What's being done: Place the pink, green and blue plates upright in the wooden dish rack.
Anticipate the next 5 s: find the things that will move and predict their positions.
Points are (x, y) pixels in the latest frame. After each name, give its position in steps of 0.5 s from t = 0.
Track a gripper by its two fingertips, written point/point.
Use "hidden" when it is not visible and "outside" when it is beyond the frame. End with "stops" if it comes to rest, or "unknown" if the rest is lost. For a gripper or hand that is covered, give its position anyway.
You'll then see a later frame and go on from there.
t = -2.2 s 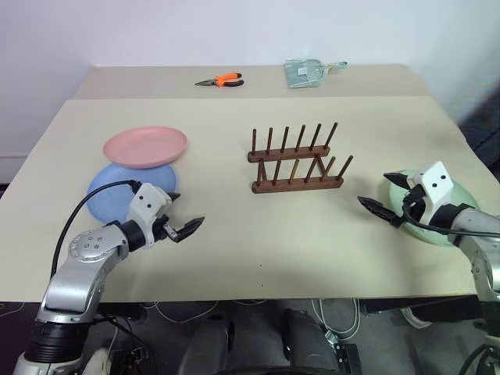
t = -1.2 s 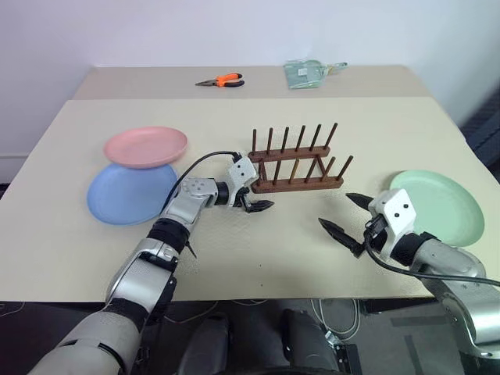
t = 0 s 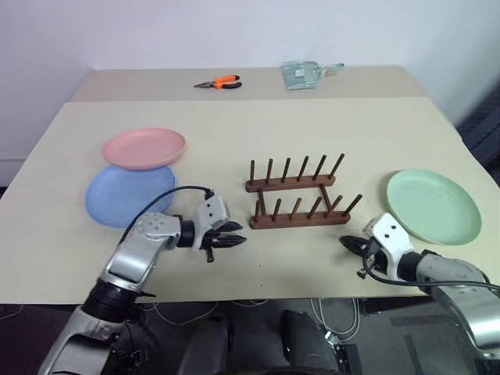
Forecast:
pink plate: (145, 147) (145, 147) (145, 147) (149, 143) (156, 127) (230, 97) (301, 73) (347, 63) (358, 89) (350, 127) (347, 142)
wooden dish rack: (299, 196) (298, 182) (296, 164) stops
left gripper: (243, 227)/(247, 239) (209, 181)/(224, 183) (145, 119)/(175, 109) (122, 145)/(130, 137) (131, 157)/(134, 150) (188, 127)/(192, 121) (244, 96)/(248, 93) (247, 141)/(259, 155) (258, 169)/(275, 193) (269, 180)/(285, 206) (275, 187)/(289, 214)
right gripper: (342, 237)/(339, 240) (328, 207)/(317, 221) (316, 184)/(296, 209) (313, 185)/(293, 212) (314, 184)/(295, 211) (300, 157)/(290, 168) (287, 134)/(285, 127) (347, 83)/(341, 78) (365, 80)/(359, 79) (404, 111)/(391, 111) (425, 163)/(417, 161)

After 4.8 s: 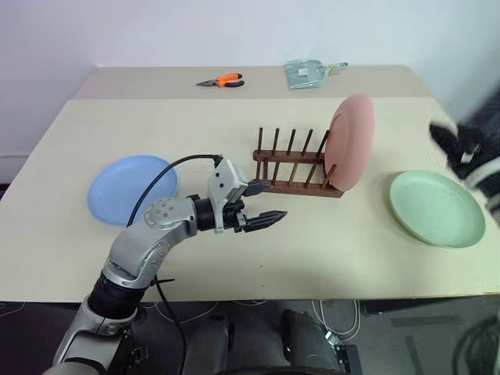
green plate: (435, 208) (434, 205) (451, 72) (298, 69) (305, 95) (305, 137) (302, 139) (310, 141) (309, 140) (305, 139) (302, 138)
blue plate: (131, 191) (131, 191) (131, 191) (131, 191) (131, 191) (131, 191) (123, 195) (129, 188) (195, 128) (217, 116) (233, 60)
left gripper: (273, 187)/(287, 213) (277, 188)/(291, 216) (264, 184)/(279, 208) (241, 180)/(258, 202) (241, 180)/(258, 202) (240, 180)/(257, 201) (87, 173)/(105, 166) (105, 207)/(112, 197) (145, 126)/(149, 121) (166, 95)/(170, 91) (166, 147)/(184, 153)
right gripper: (452, 125)/(430, 125) (384, 221)/(397, 214) (442, 77)/(434, 74) (312, 39)/(306, 37) (316, 64)/(310, 63) (322, 76)/(309, 74) (287, 75)/(257, 133) (233, 162)/(222, 209) (233, 152)/(223, 200) (226, 170)/(222, 162) (236, 80)/(228, 76)

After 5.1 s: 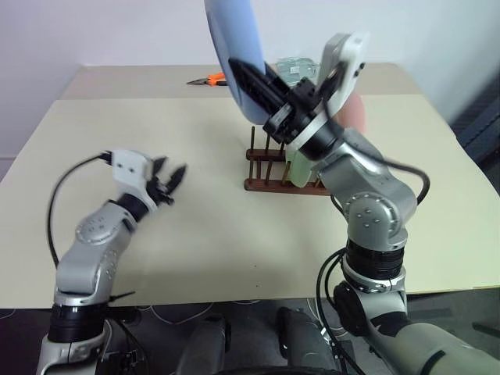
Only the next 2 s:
blue plate: (236, 48) (262, 97) (268, 117) (262, 135) (267, 137)
left gripper: (166, 157)/(187, 165) (203, 187)/(218, 199) (212, 195)/(227, 207) (213, 195)/(228, 208) (205, 193)/(219, 205)
right gripper: (238, 62)/(229, 59) (265, 75)/(258, 74) (280, 77)/(267, 78) (321, 67)/(295, 66) (436, 129)/(408, 141)

